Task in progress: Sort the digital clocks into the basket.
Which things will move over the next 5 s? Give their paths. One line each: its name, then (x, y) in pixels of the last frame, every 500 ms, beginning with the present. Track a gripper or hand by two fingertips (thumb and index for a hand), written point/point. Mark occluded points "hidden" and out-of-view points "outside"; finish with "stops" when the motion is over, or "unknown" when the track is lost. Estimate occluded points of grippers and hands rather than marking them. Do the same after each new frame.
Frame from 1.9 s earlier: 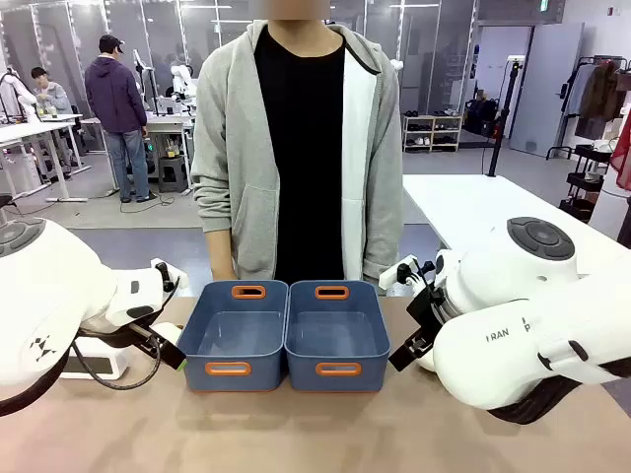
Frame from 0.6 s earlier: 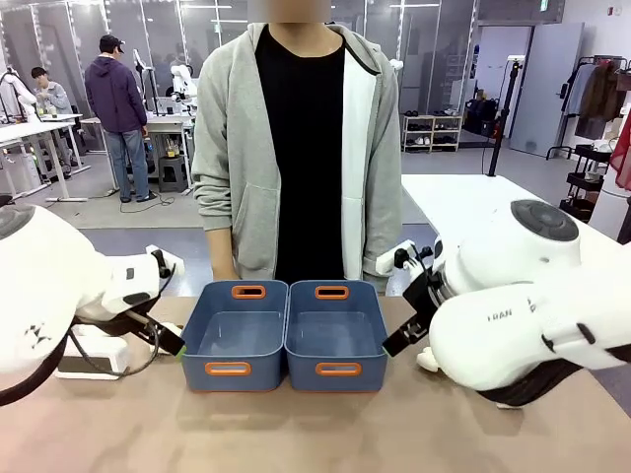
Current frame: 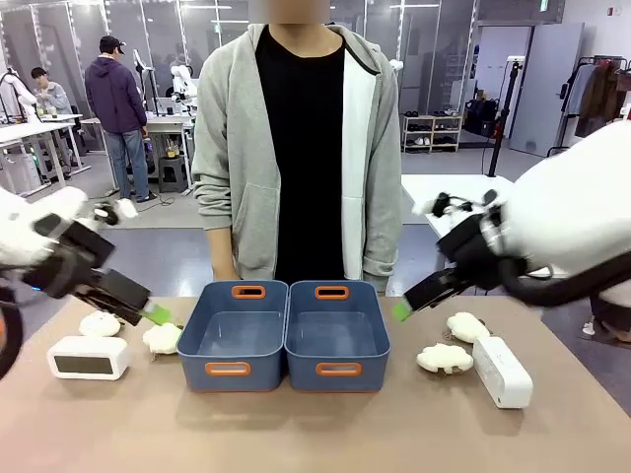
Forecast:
white plush sheep: (164, 338) (164, 338) (164, 338) (164, 338) (164, 338) (167, 305) (197, 297) (240, 323) (244, 342) stops
hand on the left: (238, 294)/(230, 305) (238, 294)/(230, 305) (219, 304)/(210, 318) (201, 314)/(191, 331) (182, 324)/(172, 344) (181, 300)/(167, 320) (207, 292)/(190, 310) (253, 314)/(235, 325) (257, 329)/(242, 337) (238, 296)/(224, 307) (212, 289)/(201, 299)
hand on the right: outside outside outside outside outside outside (380, 302)/(384, 313) (389, 298)/(394, 309) (400, 294)/(404, 304) (384, 290)/(389, 300) (372, 286)/(377, 297)
robot's left gripper: (169, 322)/(143, 318) (39, 297)/(51, 321) outside outside stops
robot's right gripper: (426, 303)/(394, 315) (484, 297)/(475, 282) (600, 302)/(607, 271) (617, 305)/outside (626, 305)/outside (625, 306)/outside (619, 304)/(629, 269) (622, 301)/(617, 271) (595, 304)/(560, 286) (556, 340)/(510, 327) (544, 365)/(497, 354)

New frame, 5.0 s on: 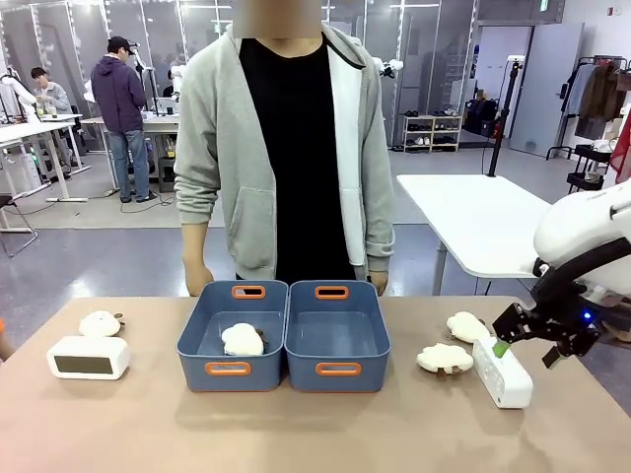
white digital clock: (502, 371) (502, 371) (502, 371) (503, 359) (521, 298) (449, 282) (383, 275) (391, 263) (499, 234) (593, 213) (590, 218)
white plush sheep: (469, 329) (469, 329) (469, 329) (469, 329) (469, 329) (469, 329) (469, 329) (466, 327) (439, 300) (347, 246) (237, 323)
hand on the left: (212, 289)/(201, 299) (213, 290)/(202, 301) (231, 290)/(220, 302) (258, 289)/(247, 299) (267, 286)/(256, 296) (271, 284)/(259, 294) (268, 278)/(259, 290) (269, 277)/(260, 289) (268, 277)/(259, 290) (249, 277)/(242, 290) (231, 278)/(221, 281)
hand on the right: (372, 286)/(377, 297) (373, 287)/(380, 297) (371, 291)/(377, 301) (378, 295)/(383, 305) (386, 291)/(390, 301) (399, 289)/(403, 300) (426, 289)/(439, 300) (451, 305)/(482, 317) (424, 292)/(439, 307) (338, 229)/(340, 249) (226, 307)/(218, 326)
robot's right gripper: (544, 365)/(497, 354) (530, 378)/(486, 371) (506, 389)/(495, 388) (515, 375)/(490, 373) (526, 319)/(503, 311) (444, 303)/(426, 294) (380, 298)/(360, 292) (385, 274)/(365, 268) (501, 252)/(483, 241) (593, 239)/(576, 223) (596, 239)/(580, 223)

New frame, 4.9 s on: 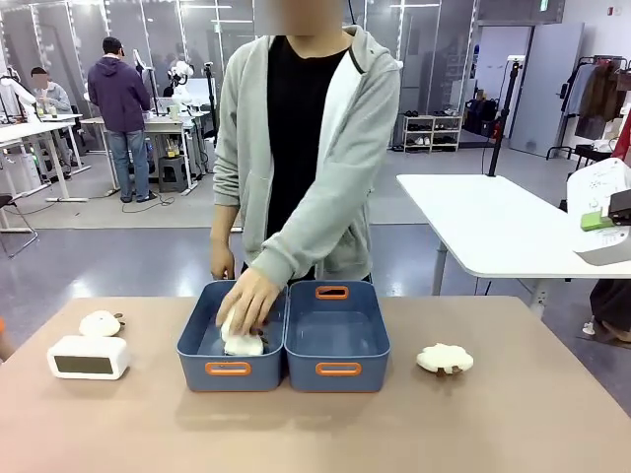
white digital clock: (605, 212) (529, 241) (452, 271) (376, 301) (360, 310) (350, 323) (351, 335) stops
white plush sheep: (238, 322) (236, 324) (234, 326) (233, 328) (233, 328) (233, 328) (226, 329) (210, 339) stops
white plush sheep: (101, 324) (101, 324) (101, 324) (101, 324) (101, 324) (101, 324) (101, 324) (101, 324) (101, 324) (101, 324) (128, 318)
hand on the left: (232, 277)/(222, 279) (229, 284)/(219, 289) (226, 291)/(217, 300) (223, 299)/(214, 310) (246, 292)/(237, 303) (275, 284)/(266, 295) (285, 278)/(277, 286) (268, 278)/(260, 290) (237, 281)/(227, 293) (151, 292)/(137, 299) (164, 295)/(146, 305)
robot's right gripper: (597, 238)/(581, 223) (585, 247)/(569, 232) (481, 284)/(462, 276) (381, 317)/(360, 317) (350, 316)/(330, 317) (362, 333)/(337, 333) (364, 332)/(329, 333) (362, 331)/(328, 333) (362, 332)/(328, 333) (365, 319)/(329, 322) (407, 311)/(372, 298)

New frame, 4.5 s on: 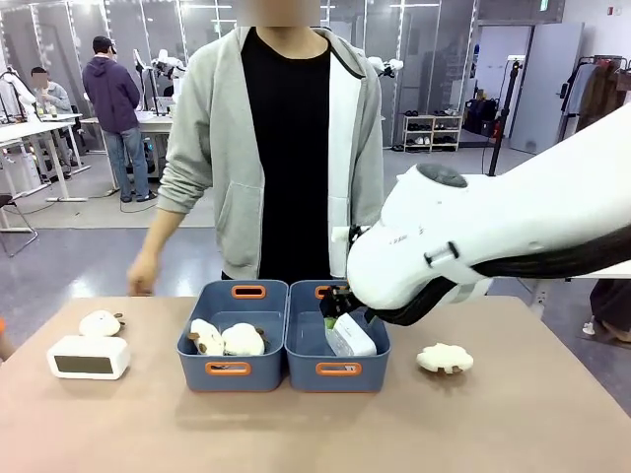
white plush sheep: (101, 324) (128, 318) (155, 312) (176, 299) (175, 258) (213, 299) (244, 325) (244, 313) stops
hand on the left: (151, 292)/(137, 299) (164, 295)/(146, 305) (178, 297)/(155, 311) (188, 293)/(164, 310) (190, 258)/(172, 277) (232, 296)/(216, 314) (267, 317)/(253, 335) (259, 274)/(253, 286) (239, 281)/(231, 291) (232, 288)/(224, 298) (240, 288)/(231, 299)
hand on the right: outside outside outside outside (376, 295)/(381, 305) (381, 292)/(384, 301) (389, 289)/(391, 299) (399, 290)/(403, 299) (378, 285)/(383, 296) (369, 284)/(376, 295) (370, 288)/(377, 298)
robot's left gripper: outside outside outside outside outside outside outside outside (1, 327)/outside outside (41, 333)/(57, 298)
robot's right gripper: (365, 319)/(329, 322) (407, 311)/(372, 298) (496, 319)/(485, 287) (583, 338)/(599, 296) (589, 335)/(604, 294) stops

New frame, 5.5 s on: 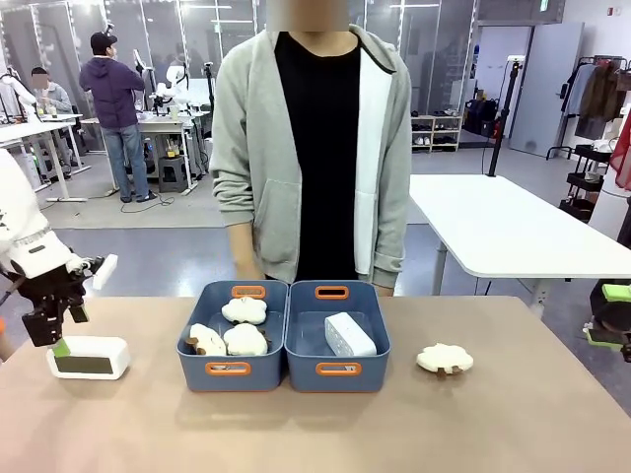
white digital clock: (89, 358) (87, 359) (85, 361) (83, 363) (67, 345) (61, 311) hidden (3, 264) (105, 258) (243, 265) (304, 286)
white plush sheep: (445, 359) (441, 356) (438, 354) (429, 342) (362, 277) (272, 293) (235, 318) (234, 314) stops
hand on the left: (264, 285)/(254, 295) (268, 282)/(259, 290) (272, 278)/(263, 286) (271, 276)/(263, 284) (252, 278)/(246, 291) (233, 278)/(225, 285) (231, 277)/(221, 280) (251, 280)/(242, 288) (263, 284)/(253, 295) (250, 286)/(241, 298) (240, 287)/(231, 299)
hand on the right: (377, 298)/(382, 307) (391, 312)/(398, 328) (405, 326)/(415, 349) (413, 328)/(423, 354) (359, 261)/(355, 284) (268, 276)/(256, 299) (238, 279)/(226, 302) (331, 254)/(330, 267) (393, 265)/(394, 274) (387, 273)/(386, 285) (381, 274)/(381, 285)
robot's left gripper: (64, 354)/(83, 323) (74, 363)/(94, 332) (80, 376)/(95, 353) (82, 382)/(90, 368) (71, 369)/(78, 353) (70, 322)/(72, 312) outside outside (121, 271)/(123, 259) (259, 287)/(250, 275) (321, 301)/(310, 288)

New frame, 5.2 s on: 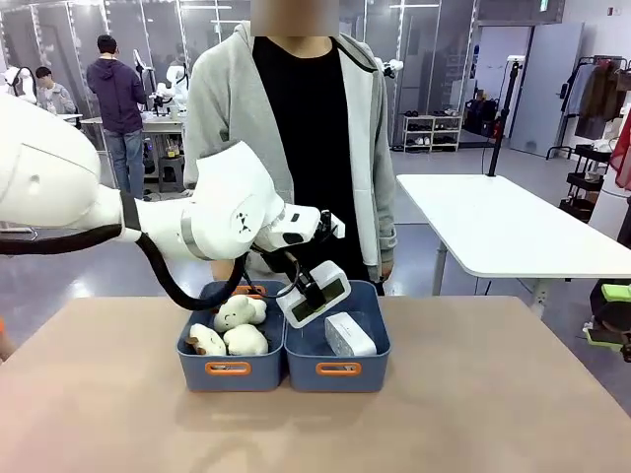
white digital clock: (314, 295) (320, 310) (319, 321) stops
hand on the left: (238, 287)/(229, 299) (255, 284)/(246, 296) (272, 282)/(262, 294) (277, 281)/(267, 293) (259, 282)/(249, 294) (246, 284)/(237, 296) (246, 285)/(237, 297) (249, 285)/(241, 297) stops
hand on the right: (381, 276)/(381, 286) (385, 285)/(389, 295) (391, 293)/(397, 303) (395, 293)/(400, 304) (380, 298)/(385, 308) (375, 298)/(380, 308) (375, 298)/(380, 309) (378, 300)/(383, 310) stops
robot's left gripper: (322, 309)/(313, 296) (322, 317)/(310, 300) (324, 319)/(308, 297) (323, 313)/(306, 291) (324, 316)/(306, 294) (324, 314)/(306, 293) (292, 283)/(269, 282) (199, 296)/(186, 314) (87, 286)/(95, 313) (68, 295)/(79, 322) (69, 292)/(79, 320)

